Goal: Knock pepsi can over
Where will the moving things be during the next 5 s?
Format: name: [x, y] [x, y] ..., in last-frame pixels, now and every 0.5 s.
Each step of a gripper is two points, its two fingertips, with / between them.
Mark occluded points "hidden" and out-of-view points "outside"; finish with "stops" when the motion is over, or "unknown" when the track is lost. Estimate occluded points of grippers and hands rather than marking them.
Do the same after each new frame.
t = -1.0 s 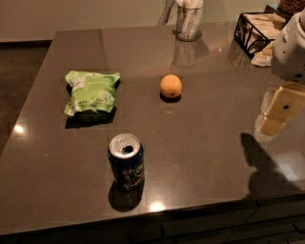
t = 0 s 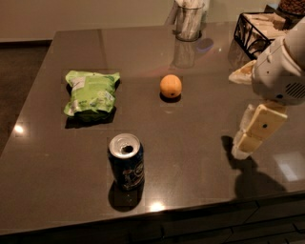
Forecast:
blue pepsi can: [127, 162] [127, 162] [127, 162] [127, 162] [127, 162] [127, 162] [129, 154] [141, 139] [168, 111] [190, 108] [199, 116]
robot gripper: [230, 78]/[239, 155] [201, 95]/[212, 174] [172, 108]/[185, 190] [150, 117]/[163, 200] [132, 124]/[142, 200] [116, 134]/[123, 192] [115, 133]/[121, 173] [128, 117]/[131, 153] [158, 90]/[157, 123] [179, 89]/[180, 121] [189, 97]/[191, 128]

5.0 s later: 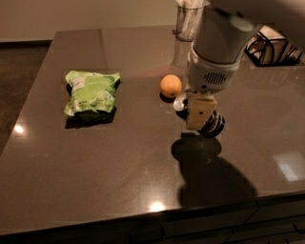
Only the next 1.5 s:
blue pepsi can: [199, 116] [199, 123] [189, 126] [180, 127]
robot gripper: [189, 97]/[191, 128] [190, 105]/[192, 137] [191, 101]/[193, 146] [192, 96]/[195, 153]

